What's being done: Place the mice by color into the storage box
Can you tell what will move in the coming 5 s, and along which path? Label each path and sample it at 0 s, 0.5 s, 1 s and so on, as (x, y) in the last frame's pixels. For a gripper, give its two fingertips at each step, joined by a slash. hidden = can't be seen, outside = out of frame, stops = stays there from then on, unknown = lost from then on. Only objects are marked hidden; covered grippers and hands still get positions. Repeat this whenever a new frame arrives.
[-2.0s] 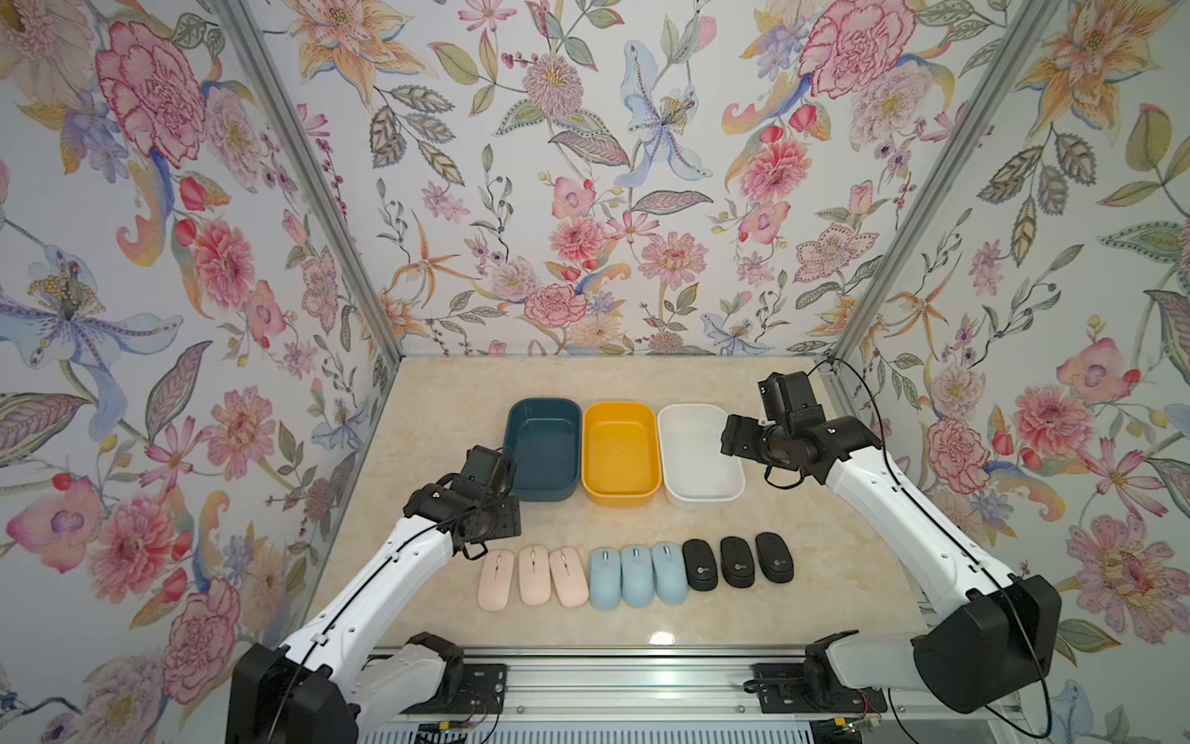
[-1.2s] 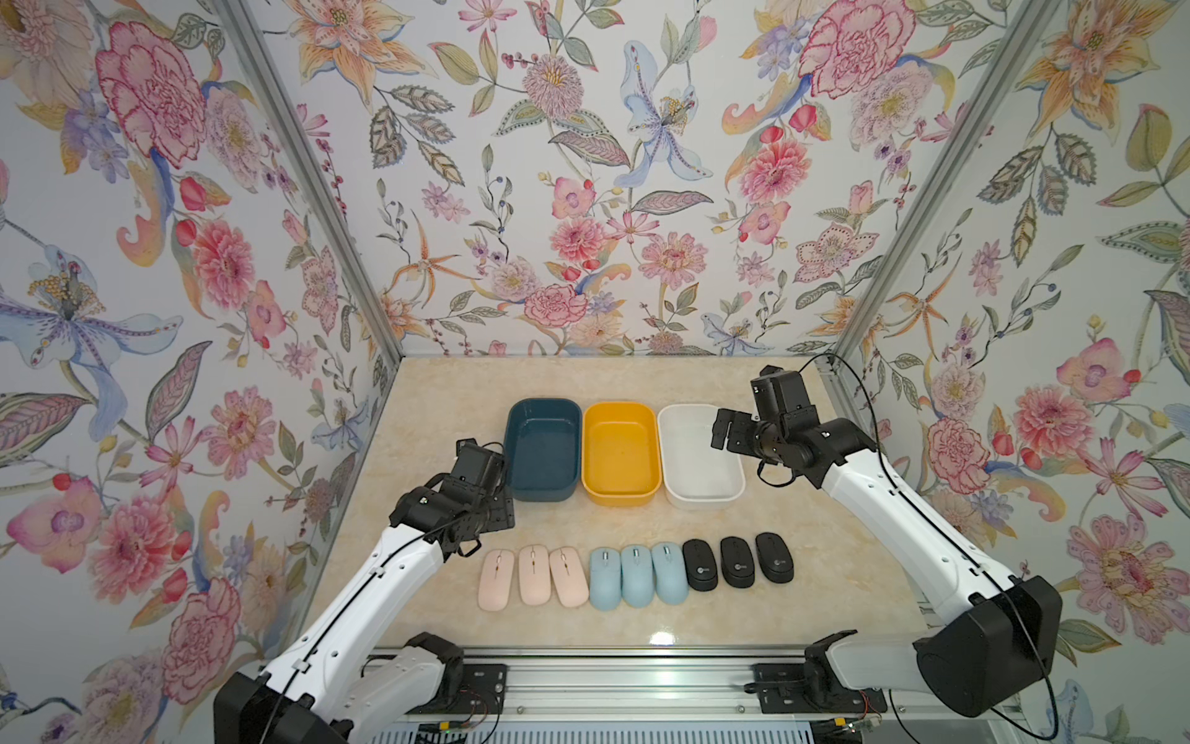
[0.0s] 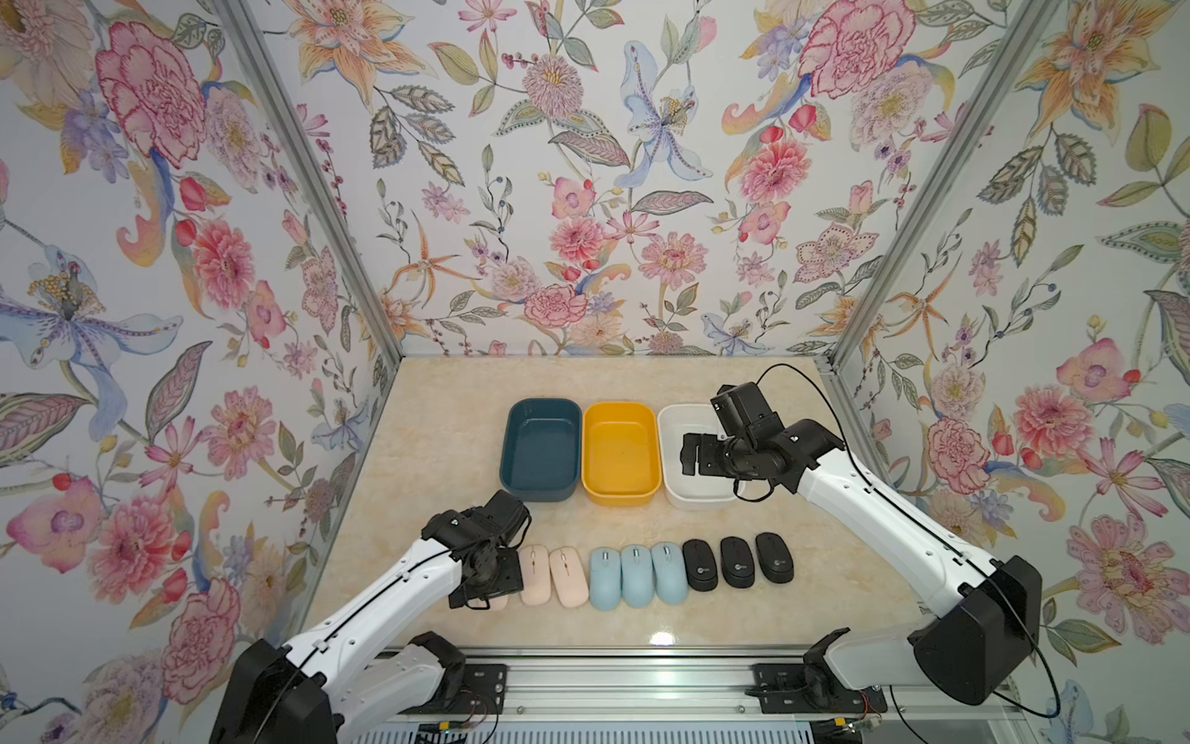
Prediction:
pink mouse: (496, 578) hidden hidden hidden (495, 581) (494, 579) (508, 533) (536, 451) (546, 427) stops
robot's left gripper: (471, 595)/(511, 585) (469, 603)/(512, 591) (471, 606)/(514, 595) (470, 589)/(513, 580) (473, 589)/(508, 580) (475, 592)/(505, 584) (488, 537)/(519, 529) (524, 450)/(553, 446) (533, 426)/(559, 422) (540, 429)/(565, 426) (540, 435)/(564, 432)
robot's right gripper: (681, 456)/(731, 460) (677, 456)/(725, 459) (676, 452)/(724, 455) (676, 450)/(724, 452) (673, 449)/(721, 450) (671, 450)/(719, 451) (669, 438)/(718, 440) (675, 417)/(724, 421) (707, 406)/(757, 415) (718, 417)/(768, 427) (720, 419)/(771, 429)

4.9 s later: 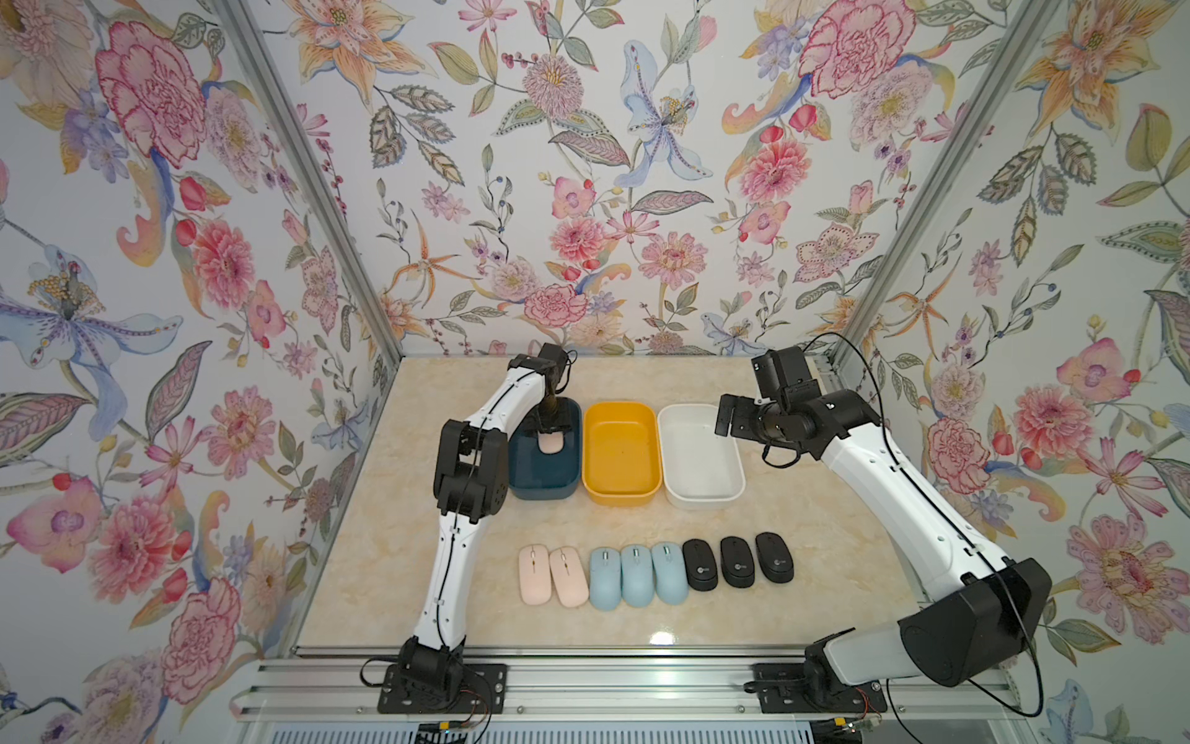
pink mouse: (534, 575) (534, 575) (534, 575) (534, 575) (534, 575) (534, 575) (534, 575) (535, 576) (534, 575) (536, 533) (541, 470)
robot's left gripper: (539, 435)/(563, 432) (536, 435)/(565, 431) (522, 421)/(560, 418) (512, 513)/(552, 514) (507, 572)/(548, 567) (514, 585)/(555, 580) (511, 591)/(552, 587) (518, 586)/(554, 583) (521, 583)/(552, 580) (522, 552)/(552, 546) (526, 468)/(556, 462)
robot's right gripper: (719, 418)/(769, 428) (723, 421)/(773, 432) (723, 418)/(773, 429) (698, 417)/(748, 422) (688, 424)/(737, 426) (684, 425)/(734, 426) (684, 428)/(733, 429) (682, 425)/(732, 426) (681, 426)/(731, 427) (680, 418)/(729, 418) (684, 394)/(735, 395)

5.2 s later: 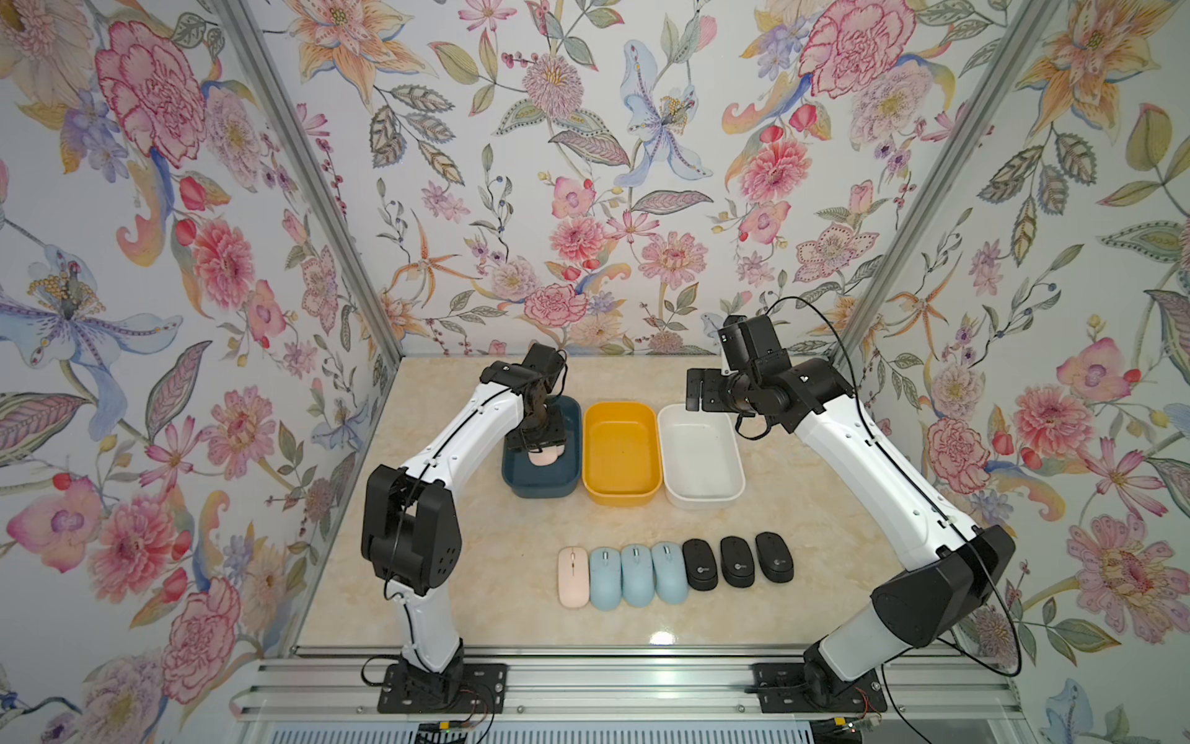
robot's left gripper: (529, 448)/(557, 442) (527, 429)/(552, 423) (526, 432)/(551, 427) (522, 434)/(546, 429) (518, 434)/(551, 428) (508, 431)/(545, 426) (518, 540)/(558, 536) (541, 571)/(582, 567) (550, 581)/(591, 580) stops
robot's right gripper: (688, 390)/(740, 391) (699, 392)/(752, 394) (701, 397)/(752, 399) (701, 407)/(752, 409) (705, 414)/(755, 416) (712, 413)/(763, 416) (699, 413)/(753, 416) (696, 434)/(749, 434) (710, 442)/(764, 442) stops

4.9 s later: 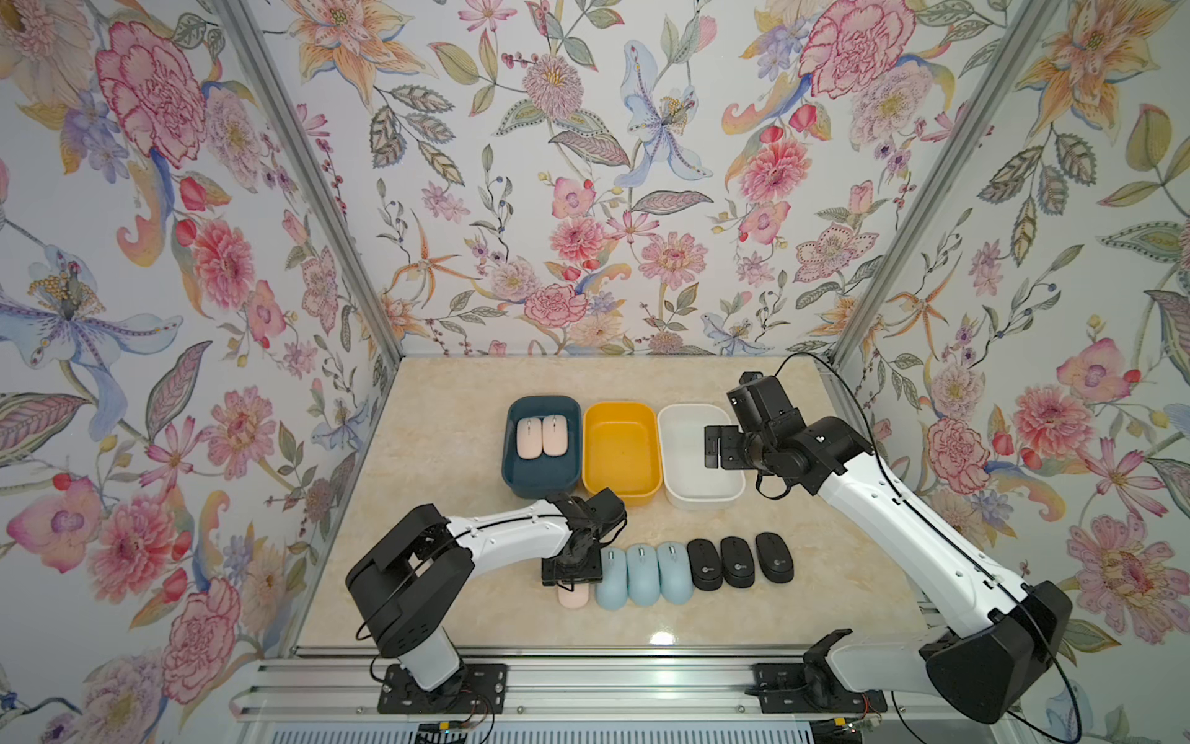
pink mouse: (573, 577) (567, 578) (556, 485) (554, 452) (548, 448) (547, 456) (546, 463) stops
robot's left gripper: (559, 580)/(589, 578) (554, 580)/(584, 577) (544, 485)/(574, 476) (540, 450)/(568, 444) (536, 448)/(562, 442) (539, 456)/(564, 451) (532, 459)/(567, 453) (523, 428)/(561, 420) (558, 515)/(601, 513) (593, 555)/(637, 554) (595, 571)/(636, 569)
robot's right gripper: (709, 444)/(763, 444) (709, 442)/(762, 442) (709, 430)/(762, 432) (729, 426)/(784, 429) (735, 436)/(791, 439) (735, 437)/(789, 441) stops

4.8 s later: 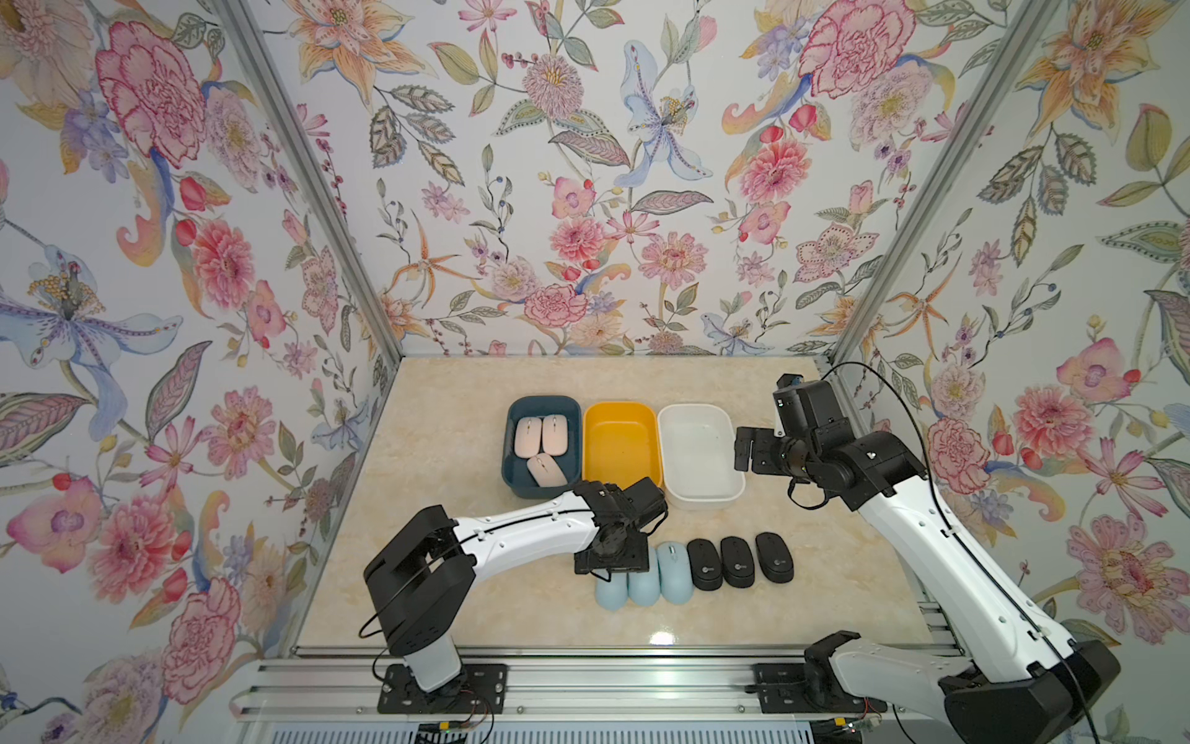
light blue mouse: (610, 577) (610, 577) (609, 577) (607, 577) (606, 577) (605, 577) (604, 576) (609, 549) (619, 469) (619, 448) (617, 438)
robot's left gripper: (595, 567)/(637, 565) (594, 576)/(634, 575) (590, 585)/(629, 584) (585, 592)/(624, 592) (586, 591)/(625, 592) (584, 585)/(623, 585) (590, 582)/(620, 583) (596, 562)/(627, 562) (605, 469)/(635, 465) (607, 436)/(635, 433) (604, 437)/(630, 433)

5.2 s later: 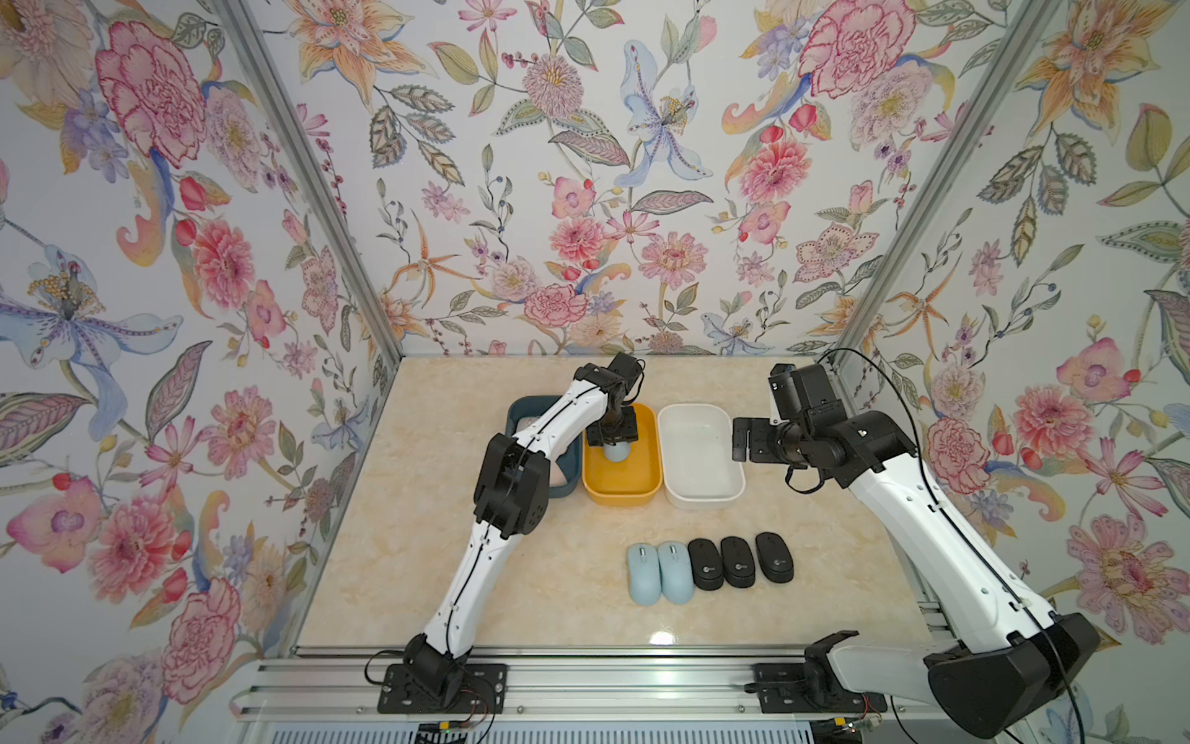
robot's left gripper: (603, 443)/(629, 439) (603, 447)/(630, 444) (604, 437)/(638, 433) (615, 467)/(655, 467) (612, 550)/(655, 553) (624, 572)/(667, 574) (623, 576)/(665, 578) (615, 583)/(655, 583) (620, 582)/(656, 583) (624, 578)/(654, 581) (612, 572)/(642, 574)

